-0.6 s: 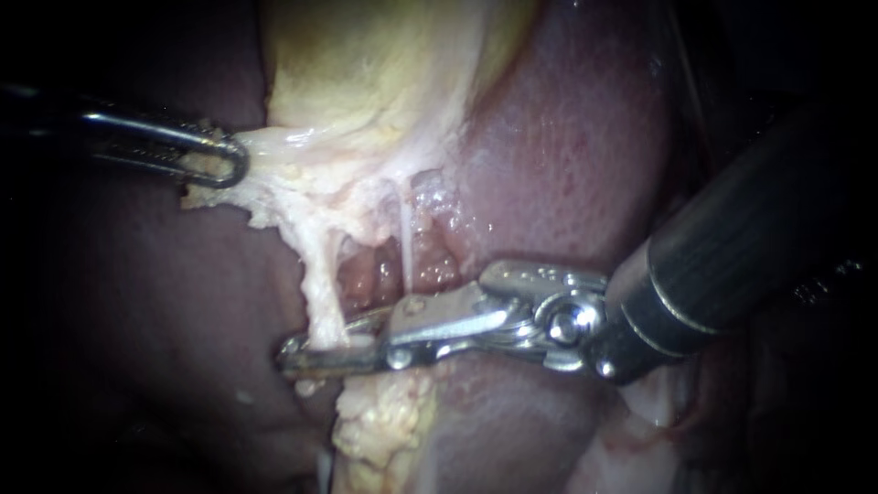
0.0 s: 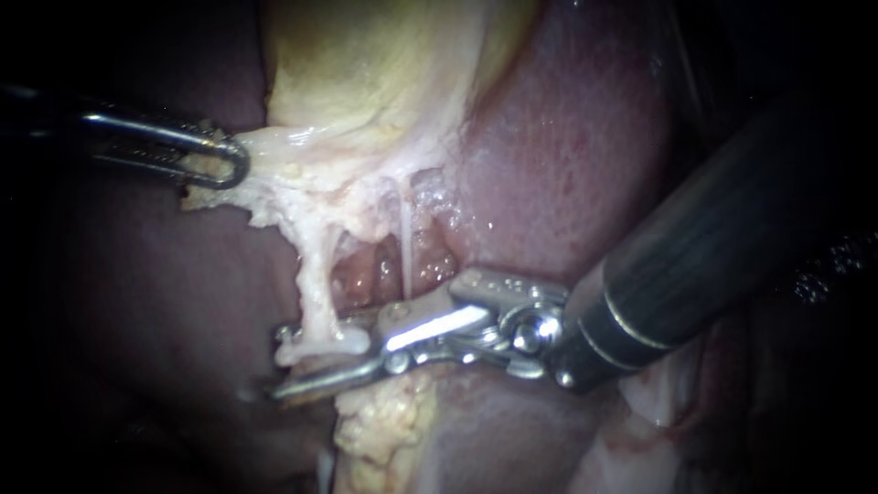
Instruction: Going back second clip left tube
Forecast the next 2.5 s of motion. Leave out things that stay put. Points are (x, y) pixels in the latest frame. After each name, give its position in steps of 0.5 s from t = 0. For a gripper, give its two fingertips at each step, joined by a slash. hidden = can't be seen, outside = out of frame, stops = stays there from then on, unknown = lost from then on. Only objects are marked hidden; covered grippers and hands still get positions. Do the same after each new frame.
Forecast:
white surgical clip: (322, 344) (324, 302) (334, 304) (342, 314) (346, 316) (358, 319)
white surgical clip: hidden (324, 314) (334, 325) (341, 336) (347, 336) (359, 340)
left gripper: (247, 163)/(239, 169) (247, 164)/(239, 170) (246, 165)/(238, 170) (246, 165)/(237, 170) (253, 168)/(245, 174) (271, 178)/(263, 183)
right gripper: (280, 333)/(257, 397) (294, 279)/(282, 343) (320, 268)/(311, 340) (385, 266)/(379, 345) (460, 255)/(461, 339) (501, 247)/(504, 333)

